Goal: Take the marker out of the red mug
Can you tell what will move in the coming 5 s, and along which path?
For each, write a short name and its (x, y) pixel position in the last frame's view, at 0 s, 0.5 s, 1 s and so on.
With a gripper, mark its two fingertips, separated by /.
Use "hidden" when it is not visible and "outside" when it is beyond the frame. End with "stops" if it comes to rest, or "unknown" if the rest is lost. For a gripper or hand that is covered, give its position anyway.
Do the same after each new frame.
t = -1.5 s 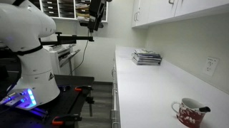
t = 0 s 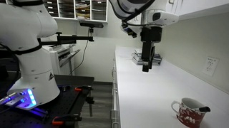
marker with black cap: (195, 112) (195, 112) (195, 112) (195, 112) (195, 112) (195, 112) (195, 112) (197, 112) (199, 107) (198, 101) (184, 103)
gripper: (147, 72)/(149, 69) (163, 75)/(164, 74) (166, 76)/(168, 77) (167, 90)/(173, 88) (175, 99)/(184, 96) (185, 102)/(193, 100) (193, 108)/(200, 106) (198, 111)/(202, 110) (202, 111)/(204, 110) (206, 100)/(208, 100) (184, 101)/(187, 103)

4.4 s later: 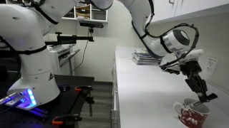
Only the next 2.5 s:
marker with black cap: (200, 102) (189, 100) (163, 116) (162, 118) (160, 120) (159, 122)
gripper: (205, 102)/(206, 102) (191, 99)/(194, 100) (163, 117)/(166, 118) (161, 124)/(165, 123) (153, 119)/(166, 116) unknown

